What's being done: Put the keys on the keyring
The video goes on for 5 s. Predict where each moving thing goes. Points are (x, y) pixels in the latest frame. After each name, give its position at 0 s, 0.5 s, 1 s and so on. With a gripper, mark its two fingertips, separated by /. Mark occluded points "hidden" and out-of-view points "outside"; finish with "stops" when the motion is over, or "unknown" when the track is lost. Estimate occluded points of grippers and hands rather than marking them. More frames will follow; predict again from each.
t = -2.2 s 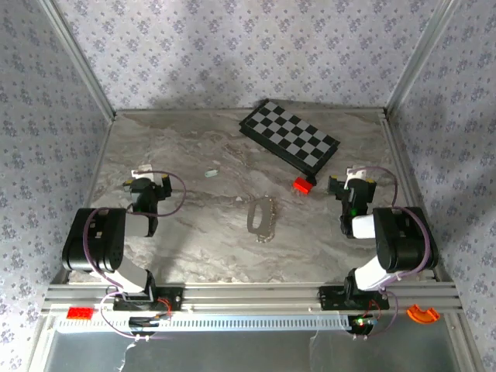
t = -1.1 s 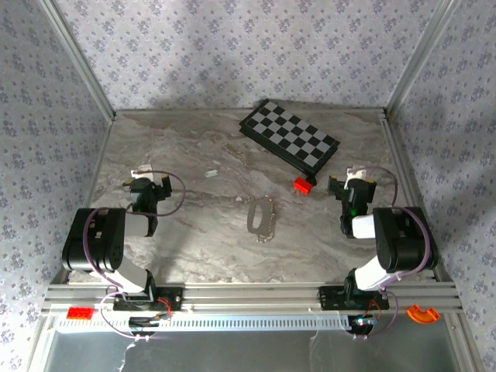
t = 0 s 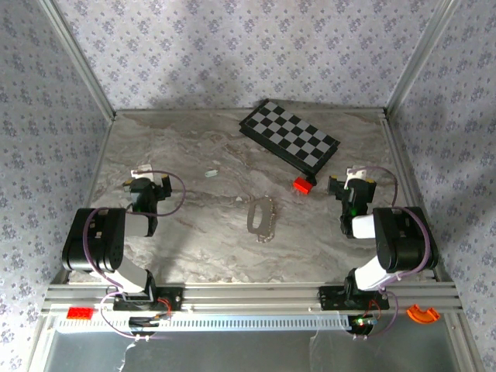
robot's left gripper: (134, 182)/(160, 177) (134, 182)/(160, 177) (134, 182)/(160, 177) (134, 182)/(160, 177) (134, 182)/(160, 177) (134, 182)/(160, 177) (134, 182)/(161, 177) (131, 175)/(159, 169) (160, 194)/(186, 188) (204, 214)/(228, 217) (227, 225)/(244, 230)
robot's right gripper: (337, 177)/(364, 181) (337, 177)/(364, 181) (337, 177)/(364, 181) (337, 177)/(364, 181) (337, 177)/(364, 181) (337, 177)/(364, 181) (337, 176)/(364, 180) (330, 162)/(360, 165) (310, 190)/(339, 188) (296, 213)/(323, 210) (293, 224)/(318, 223)

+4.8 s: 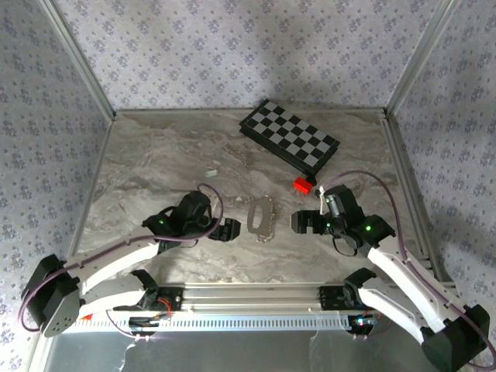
robot's left gripper: (216, 221)/(237, 226) (237, 228)/(251, 233) (249, 236)/(260, 240) (252, 237)/(261, 240) (255, 236)/(262, 238) (258, 235)/(263, 237) (259, 236)/(262, 238) stops

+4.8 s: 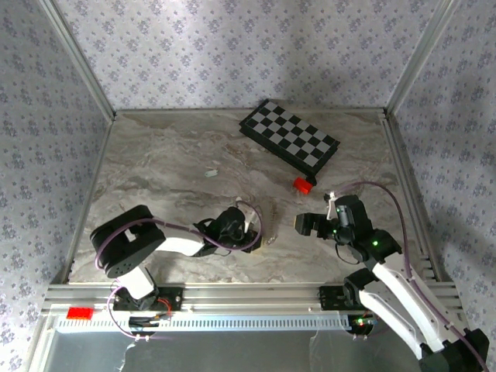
metal key holder plate with rings: (265, 220) (259, 218) (252, 224) (245, 232) (248, 231) (250, 226) (250, 226) (251, 228) (252, 230) (252, 234) (253, 237)
robot's left gripper: (261, 239)/(262, 240) (254, 233)/(254, 233) (246, 224)/(246, 224) (243, 219)/(243, 219) (244, 219)/(244, 219) (246, 215)/(246, 215) (247, 212)/(247, 212) (249, 212)/(249, 212) (250, 215)/(250, 215) stops
robot's right gripper: (298, 220)/(322, 222) (300, 219)/(322, 220) (288, 215)/(304, 211) (278, 214)/(287, 205) (268, 219)/(273, 209) (272, 220)/(277, 210) (268, 221)/(272, 211) (265, 222)/(267, 215) (260, 225)/(262, 218) (256, 228)/(257, 223) (257, 229)/(258, 222)

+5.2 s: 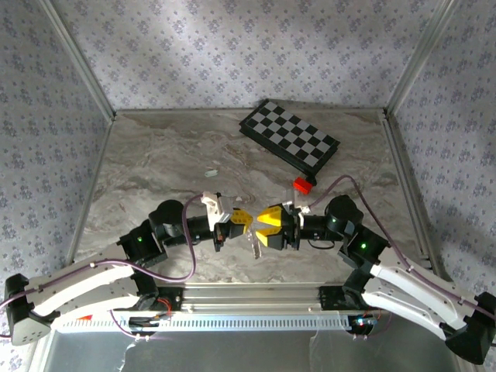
metal key holder plate with rings: (253, 239) (228, 263) (228, 263) (228, 263) (228, 263) (228, 263) (228, 263) (230, 261) (237, 256) (246, 250) (255, 244)
robot's left gripper: (252, 218)/(252, 218) (247, 210)/(247, 210) (211, 228)/(218, 231) (197, 260)/(206, 261) (201, 271)/(207, 272) (204, 272)/(207, 273) (204, 272)/(207, 272) (205, 272)/(206, 272) (216, 260)/(216, 260) (237, 244)/(237, 244) (254, 231)/(254, 231)
robot's right gripper: (257, 232)/(258, 219) (265, 220)/(270, 207) (268, 220)/(282, 209) (268, 224)/(284, 211) (268, 226)/(284, 213) (269, 225)/(285, 212) (270, 226)/(286, 212) (270, 226)/(287, 212) (271, 225)/(287, 211) (273, 225)/(288, 209) (277, 222)/(288, 208)

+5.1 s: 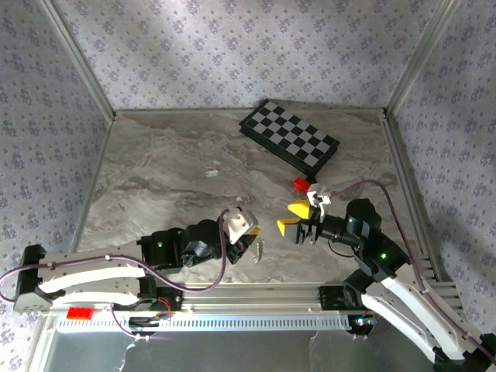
metal key holder plate with rings: (257, 243) (269, 239) (269, 246) (268, 250) (270, 252) (271, 255) (275, 250) (279, 244) (274, 250) (276, 251) (273, 245)
robot's left gripper: (256, 229)/(256, 229) (267, 226)/(267, 226) (275, 225)/(275, 225) (278, 230)/(278, 230) stops
robot's right gripper: (278, 221)/(288, 208) (281, 226)/(286, 212) (279, 233)/(283, 218) (279, 237)/(281, 224) (280, 243)/(281, 225) (284, 241)/(286, 229) (284, 239)/(285, 228) (283, 238)/(283, 229) (280, 237)/(281, 231) (281, 235)/(281, 235) (280, 236)/(280, 235)

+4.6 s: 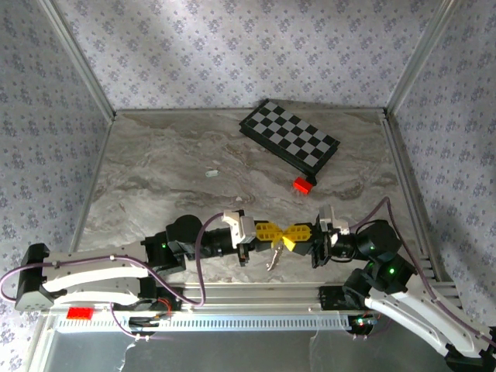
metal key holder plate with rings: (276, 251) (273, 244) (270, 239) (266, 245) (263, 251) (263, 251) (263, 252) (261, 252) (258, 251) (259, 248) (264, 247)
robot's left gripper: (282, 231)/(282, 231) (278, 231)/(278, 232) (260, 216)/(264, 224) (260, 221)/(264, 234) (261, 223)/(264, 237) (258, 228)/(261, 240) (261, 230)/(263, 240) (263, 238)/(263, 238) (257, 236)/(257, 236) (256, 234)/(256, 235) (266, 235)/(266, 235)
robot's right gripper: (280, 235)/(280, 235) (279, 236)/(279, 236) (275, 227)/(275, 227) (274, 232)/(274, 232) (267, 237)/(267, 236) (267, 239)/(267, 239) (267, 242)/(267, 241) (268, 241)/(268, 241) (276, 245)/(278, 229) (272, 241)/(274, 228) (272, 240)/(274, 227)

